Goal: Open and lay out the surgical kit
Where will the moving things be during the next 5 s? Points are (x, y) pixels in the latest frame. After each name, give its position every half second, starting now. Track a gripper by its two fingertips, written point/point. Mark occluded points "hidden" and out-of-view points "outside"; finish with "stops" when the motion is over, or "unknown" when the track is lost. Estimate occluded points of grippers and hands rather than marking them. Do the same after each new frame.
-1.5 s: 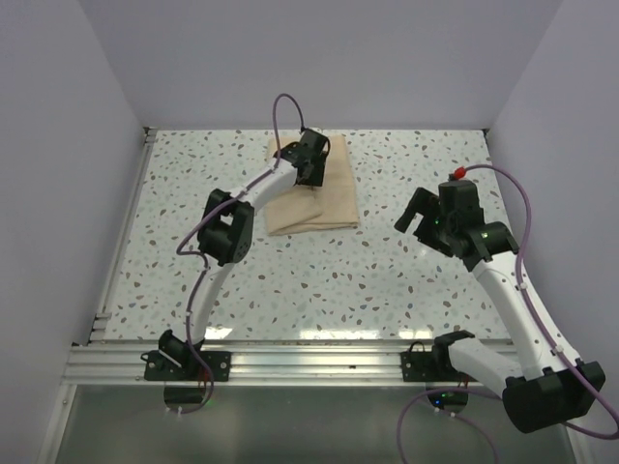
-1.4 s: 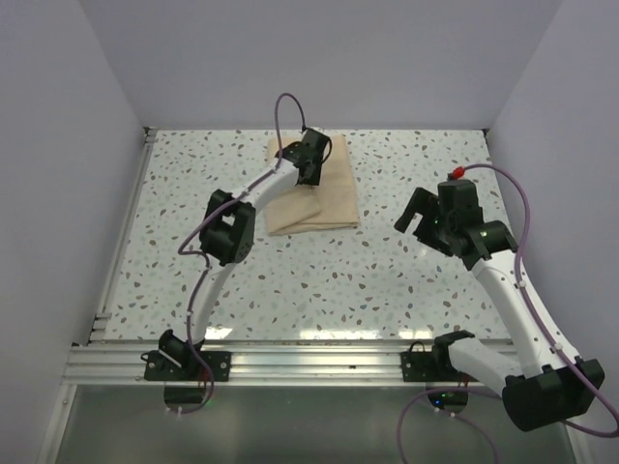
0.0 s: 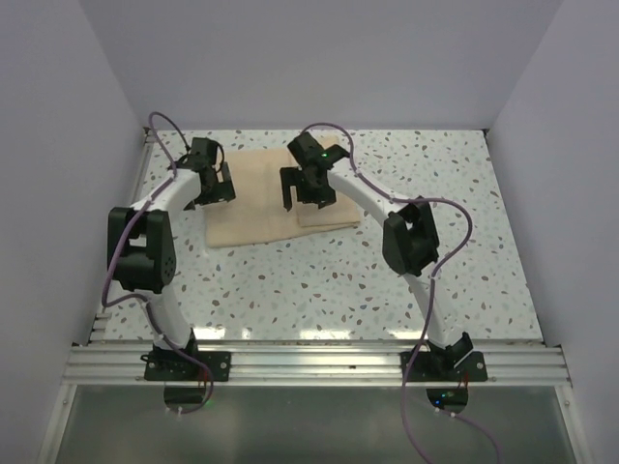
beige wrapping cloth: (280, 194) (280, 194) (280, 194) (307, 197) (332, 200) (333, 200) (333, 200) (333, 200) (333, 200) (333, 200) (332, 217)
robot's left gripper: (196, 208)/(226, 200) (198, 212)/(228, 205) (200, 215)/(230, 208) (200, 210)/(230, 204) (204, 219)/(234, 214) (202, 219)/(233, 215) (201, 223)/(232, 219) (201, 232)/(232, 228) (201, 232)/(232, 228) (203, 231)/(234, 226) (191, 202)/(224, 191)
robot's right gripper: (290, 209)/(319, 206) (306, 221)/(311, 220) (324, 207)/(324, 207) (408, 221)/(408, 221) (437, 232)/(465, 240) (374, 187)/(404, 191) (338, 195)/(361, 193) (326, 207)/(347, 203) (342, 206)/(343, 206) (354, 199)/(354, 199) (365, 250)/(365, 250)

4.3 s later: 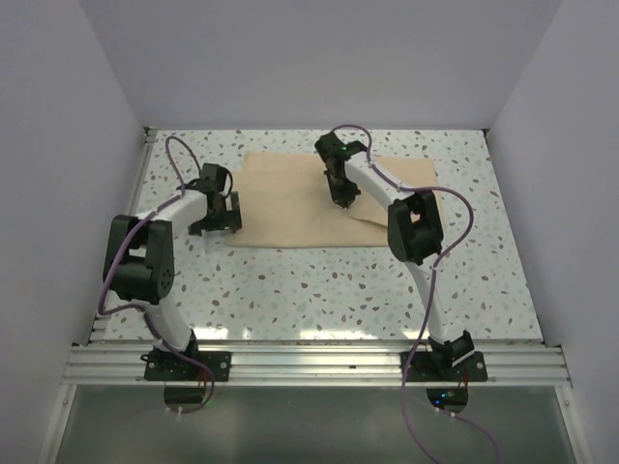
beige wrapping cloth: (333, 200) (333, 200) (331, 236) (330, 251) (330, 251) (330, 251) (330, 251) (328, 248) (313, 238) (307, 234) (307, 234)
steel instrument tray: hidden hidden (336, 216) (336, 216) (336, 216) (336, 216) (336, 216) (332, 211) (315, 200) (307, 194) (307, 194)
steel tweezers: hidden hidden (307, 211) (307, 211) (307, 211) (307, 211) (307, 211) (303, 206) (286, 196) (279, 191) (279, 191)
broad steel tweezers: hidden hidden (313, 213) (313, 213) (313, 213) (313, 213) (314, 213) (310, 208) (293, 198) (285, 193) (285, 193)
slim steel forceps: hidden hidden (305, 209) (305, 209) (305, 209) (305, 209) (305, 209) (301, 204) (284, 194) (277, 189) (277, 189)
robot's left gripper: (203, 234)/(233, 230) (199, 211)/(230, 204) (187, 206)/(221, 192) (189, 234)/(222, 219) (210, 183)/(241, 175) (227, 169)/(252, 162) (243, 171)/(258, 168) (247, 168)/(247, 168) (201, 160)/(220, 151) (189, 171)/(211, 159) (220, 220)/(220, 220)
robot's right gripper: (347, 205)/(347, 205) (356, 198)/(356, 198) (396, 317)/(419, 316) (392, 292)/(427, 296) (394, 224)/(427, 236) (428, 204)/(451, 219) (427, 206)/(443, 215) (424, 198)/(425, 198) (396, 178)/(410, 188) (413, 184)/(439, 200) (382, 255)/(382, 255)

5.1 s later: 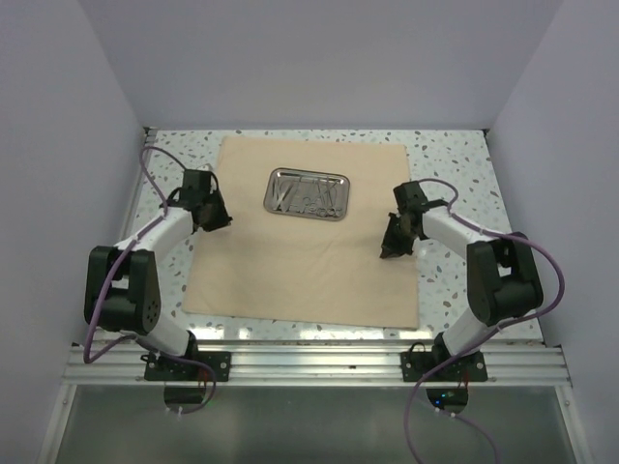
beige wrapping cloth: (307, 234) (308, 236) (324, 241) stops
steel instrument tray: (307, 194) (308, 195) (319, 201) stops
steel tweezers: (279, 191) (280, 192) (291, 202) (291, 202) (291, 202) (291, 202) (291, 202) (291, 201) (289, 190) (295, 190) (330, 243)
broad steel tweezers: (285, 193) (287, 194) (298, 202) (298, 202) (298, 202) (298, 202) (298, 202) (298, 202) (299, 199) stops
slim steel forceps: (277, 189) (279, 190) (287, 200) stops
robot's left gripper: (228, 223)/(228, 223) (225, 257)/(225, 257) (230, 262)/(230, 262) (234, 193)/(259, 185) (283, 164)/(296, 162) (288, 170)/(295, 169) (286, 176)/(293, 176) (289, 182)/(292, 182) (289, 164)/(289, 164) (281, 149)/(281, 149) (335, 222)/(335, 222)
robot's right gripper: (382, 256)/(382, 256) (388, 266)/(388, 266) (406, 261)/(408, 262) (379, 200)/(411, 209) (377, 221)/(409, 228) (382, 225)/(415, 231) (382, 228)/(415, 232) (381, 230)/(414, 234) (381, 230)/(413, 234) (381, 229)/(413, 233) (398, 220)/(432, 227)

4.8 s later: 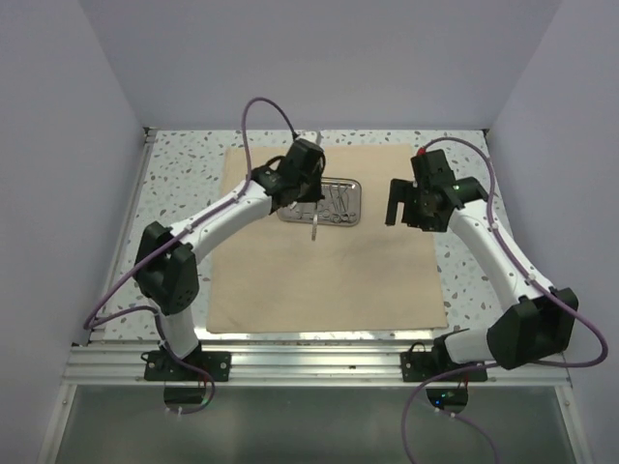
steel tweezers: (315, 221) (346, 270) (343, 294) (339, 297) stops
broad steel tweezers: (302, 195) (302, 195) (302, 195) hidden (302, 195) (302, 195) (302, 195) (299, 198) (297, 193) (313, 198) (323, 194)
slim steel forceps: (287, 200) (287, 200) (287, 200) hidden (287, 200) (287, 200) (287, 200) (289, 201) (292, 205) (298, 209) (301, 212)
robot's left gripper: (318, 192)/(318, 192) (351, 252)/(351, 252) (342, 270)/(342, 270) (342, 251)/(354, 251) (285, 184)/(297, 184) (289, 173)/(294, 172) (297, 175)/(301, 174) (298, 180)/(298, 180) (298, 162)/(298, 162) (311, 168)/(311, 168) (320, 183)/(320, 183)
robot's right gripper: (390, 223)/(423, 228) (407, 238)/(442, 247) (411, 250)/(445, 259) (410, 252)/(444, 259) (410, 239)/(445, 247) (406, 235)/(441, 243) (403, 237)/(437, 244) (402, 236)/(436, 241) (401, 236)/(435, 242) (402, 240)/(437, 246) (407, 250)/(442, 256)

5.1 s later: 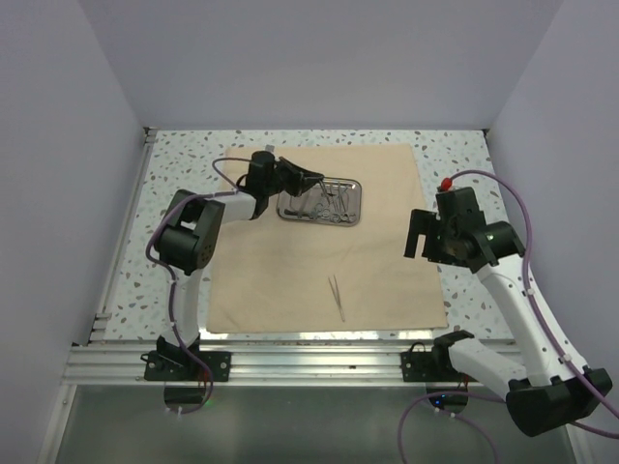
broad steel tweezers: (325, 192) (328, 184) (332, 156) (317, 185) (321, 286) (327, 297) stops
robot's left gripper: (322, 177)/(322, 177) (323, 169)/(323, 169) (327, 150)/(327, 150) (317, 163)/(317, 163) (325, 269)/(325, 269) (329, 277)/(330, 277) (327, 253)/(346, 253) (276, 204)/(302, 197) (281, 201)/(305, 193) (286, 207)/(299, 202) (295, 199)/(295, 199)
robot's right gripper: (407, 251)/(442, 257) (406, 253)/(441, 259) (405, 253)/(440, 259) (406, 251)/(441, 257) (408, 254)/(443, 260) (410, 269)/(444, 274) (409, 269)/(444, 274) (411, 259)/(447, 265) (420, 261)/(456, 268) stops

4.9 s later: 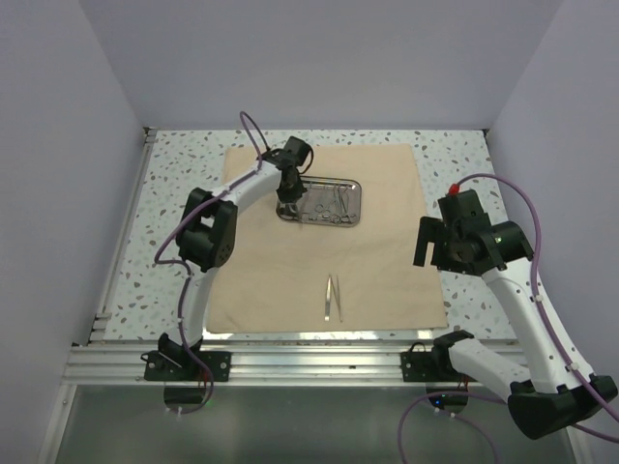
slim steel forceps: (296, 212) (314, 217) (332, 272) (342, 288) stops
robot's left gripper: (294, 200)/(294, 200) (310, 198)/(310, 198) (329, 260)/(329, 260) (326, 269)/(346, 267) (299, 197)/(328, 196) (288, 208)/(306, 211) (289, 212)/(302, 213) (302, 212)/(304, 212) (302, 210)/(304, 210) (299, 191)/(301, 191) (275, 272)/(277, 272)

